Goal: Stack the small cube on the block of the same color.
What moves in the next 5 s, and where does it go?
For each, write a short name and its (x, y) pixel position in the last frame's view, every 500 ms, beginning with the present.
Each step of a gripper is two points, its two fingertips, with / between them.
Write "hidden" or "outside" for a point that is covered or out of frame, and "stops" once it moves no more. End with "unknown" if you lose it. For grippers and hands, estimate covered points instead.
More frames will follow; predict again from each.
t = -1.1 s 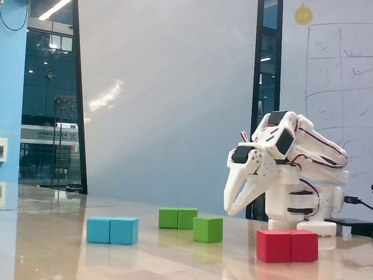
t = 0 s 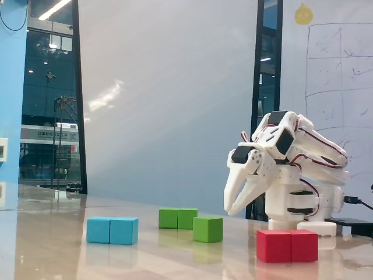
gripper: (231, 213)/(231, 213) (231, 213)/(231, 213) (231, 213)/(231, 213) (222, 183)/(222, 183) (221, 189)/(217, 187) (231, 196)/(199, 193) (228, 215)/(194, 216) (225, 228)/(191, 232) (224, 230)/(194, 234) (224, 231)/(208, 233) (224, 231)/(208, 233)

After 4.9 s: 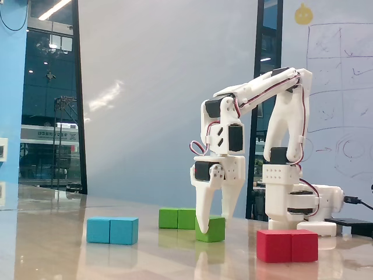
small green cube: (210, 229) (177, 204) (162, 175) (168, 182) (177, 192) (176, 197) stops
gripper: (224, 231)/(208, 233) (189, 209)/(173, 206) (170, 179)/(153, 175) (173, 185)/(157, 182) (186, 195)/(170, 195) (183, 199)/(167, 200) (184, 200)/(168, 201) (184, 200)/(157, 201) (186, 204)/(157, 207) (195, 208)/(168, 200) (224, 216)/(198, 203)

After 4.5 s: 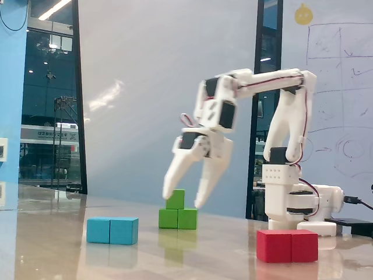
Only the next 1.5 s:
gripper: (195, 208)/(168, 200) (224, 216)/(198, 203) (230, 215)/(228, 213) (229, 212)/(229, 212)

